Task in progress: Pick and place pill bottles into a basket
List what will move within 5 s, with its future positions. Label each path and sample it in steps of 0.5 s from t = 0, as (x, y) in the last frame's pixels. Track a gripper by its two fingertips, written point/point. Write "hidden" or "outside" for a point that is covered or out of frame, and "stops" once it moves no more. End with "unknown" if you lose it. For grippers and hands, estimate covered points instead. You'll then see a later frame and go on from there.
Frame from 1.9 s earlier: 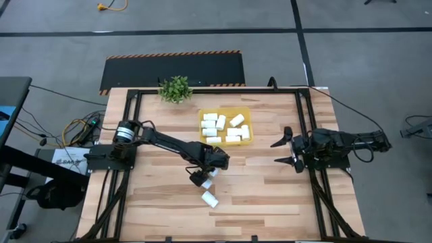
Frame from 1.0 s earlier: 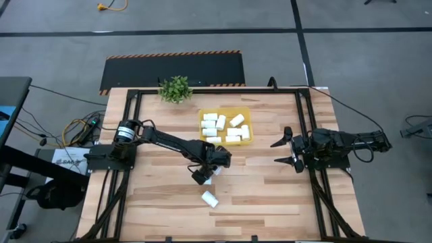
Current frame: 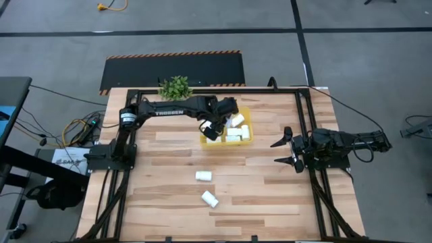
white pill bottle: (227, 120) (232, 118) (236, 117) hidden hidden (235, 115) stops
robot's left gripper: (225, 125)/(229, 118) (245, 121)/(246, 113) (239, 124)/(241, 117) (240, 130)/(243, 119) (224, 145)/(230, 134) (203, 168)/(211, 158) (189, 167)/(198, 157) (160, 151)/(168, 140) (183, 161)/(190, 151) (188, 173)/(197, 163) (196, 182)/(206, 173)

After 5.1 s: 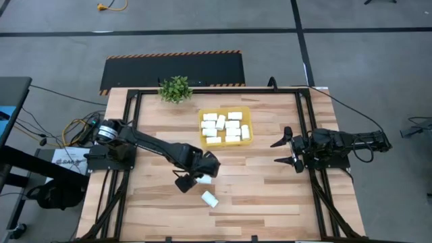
robot's left gripper: (198, 182)/(207, 173) (196, 185)/(207, 180) (192, 180)/(204, 180) (189, 177)/(202, 178) (188, 179)/(204, 180) (195, 181)/(212, 182) (194, 179)/(211, 179) stops

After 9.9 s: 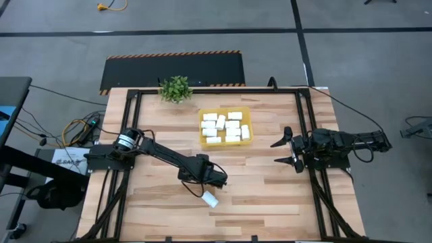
robot's left gripper: (196, 176)/(211, 179) (195, 177)/(210, 179) (203, 167)/(218, 169) (212, 135)/(226, 134) (208, 134)/(222, 133) (209, 137)/(223, 136) (210, 137)/(224, 135) (211, 137)/(225, 135) (211, 136)/(225, 136) (208, 136)/(225, 135) (201, 149)/(219, 150)

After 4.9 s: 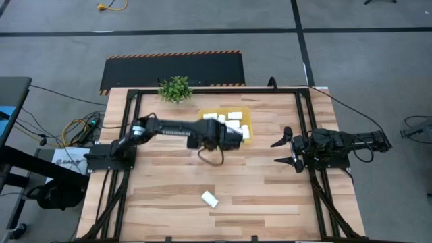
robot's left gripper: (203, 145)/(221, 145) (194, 175)/(210, 187) (199, 194)/(213, 209) (195, 187)/(209, 202) (197, 196)/(211, 209) (201, 196)/(215, 209) (202, 194)/(217, 207) (203, 192)/(217, 204) (204, 193)/(218, 205) (202, 195)/(216, 207) (203, 195)/(216, 208)

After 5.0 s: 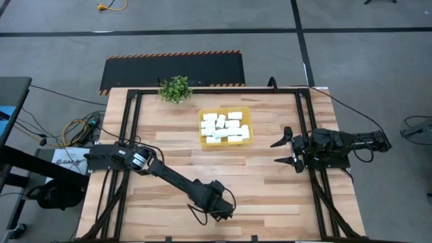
robot's left gripper: (203, 195)/(216, 208) (205, 194)/(214, 205) (204, 189)/(215, 199) (211, 171)/(223, 179) (219, 137)/(232, 140) (221, 124)/(237, 123) (209, 120)/(227, 121) (177, 89)/(198, 96) (178, 100)/(196, 117) (124, 67)/(142, 69) (156, 99)/(169, 91)

